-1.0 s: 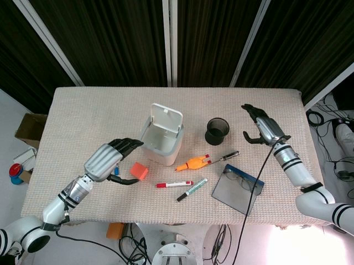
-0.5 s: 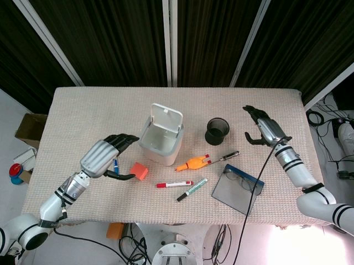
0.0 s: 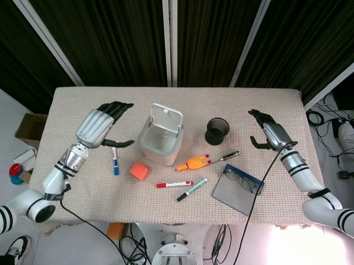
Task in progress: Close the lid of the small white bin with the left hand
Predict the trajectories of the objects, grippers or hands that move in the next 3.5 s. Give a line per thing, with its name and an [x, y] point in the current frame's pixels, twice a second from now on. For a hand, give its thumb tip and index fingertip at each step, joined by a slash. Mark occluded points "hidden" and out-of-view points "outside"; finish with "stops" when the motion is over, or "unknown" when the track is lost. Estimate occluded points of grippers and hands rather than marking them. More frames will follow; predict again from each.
white bin lid: [166, 118] [166, 118] [166, 118] [163, 127] [161, 134] stops
left robot hand: [134, 141]/[133, 104] [163, 110]/[160, 76] [179, 129]/[180, 97] [168, 145]/[171, 112] [162, 159]/[166, 125] [162, 166]/[168, 132] [155, 169]/[159, 135] [118, 174]/[116, 140]
right robot hand: [251, 136]/[248, 112] [255, 140]/[252, 116] [257, 140]/[254, 115] [261, 142]/[259, 116] [280, 160]/[279, 133] [297, 174]/[297, 147] [301, 180]/[303, 153] [312, 181]/[317, 154]

